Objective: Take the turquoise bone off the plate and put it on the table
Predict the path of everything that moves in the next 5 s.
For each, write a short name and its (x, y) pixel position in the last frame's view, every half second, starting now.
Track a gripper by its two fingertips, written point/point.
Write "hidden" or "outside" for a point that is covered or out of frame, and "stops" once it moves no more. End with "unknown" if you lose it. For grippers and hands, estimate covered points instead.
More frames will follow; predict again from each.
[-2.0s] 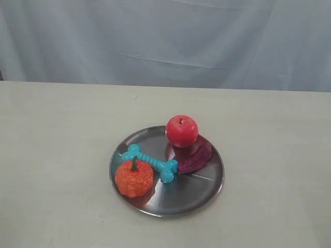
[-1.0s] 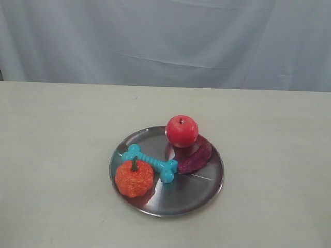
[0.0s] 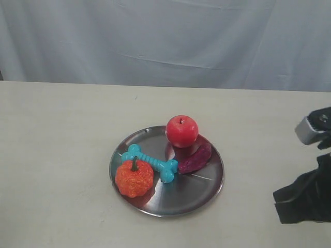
turquoise toy bone: (150, 162) (150, 162) (150, 162) (150, 162) (150, 162) (149, 161) (148, 161) (148, 159) (153, 141) (189, 88) (210, 95)
robot's right gripper: (282, 200)/(282, 200) (175, 135)/(175, 135) (151, 145)/(151, 145) (153, 148)/(153, 148) (152, 166)/(165, 153) (153, 165)/(164, 151) (151, 168)/(162, 155) (150, 170)/(161, 156) (148, 149)/(157, 140) (166, 89)/(180, 82) (252, 111)/(268, 107)

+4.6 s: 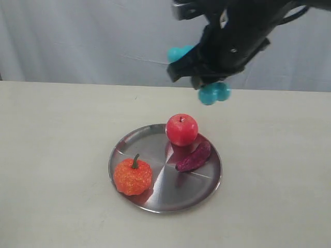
turquoise toy bone: (199, 74) (214, 102) (229, 131) (242, 154) (247, 157) (252, 159) (252, 161) stops
robot's right gripper: (198, 86)/(213, 80) (251, 121)/(267, 119) (242, 146)/(256, 144) (239, 162)/(252, 160) (244, 162)/(257, 160) (247, 165)/(261, 163) (247, 167)/(261, 166) (245, 153)/(272, 150) outside outside outside

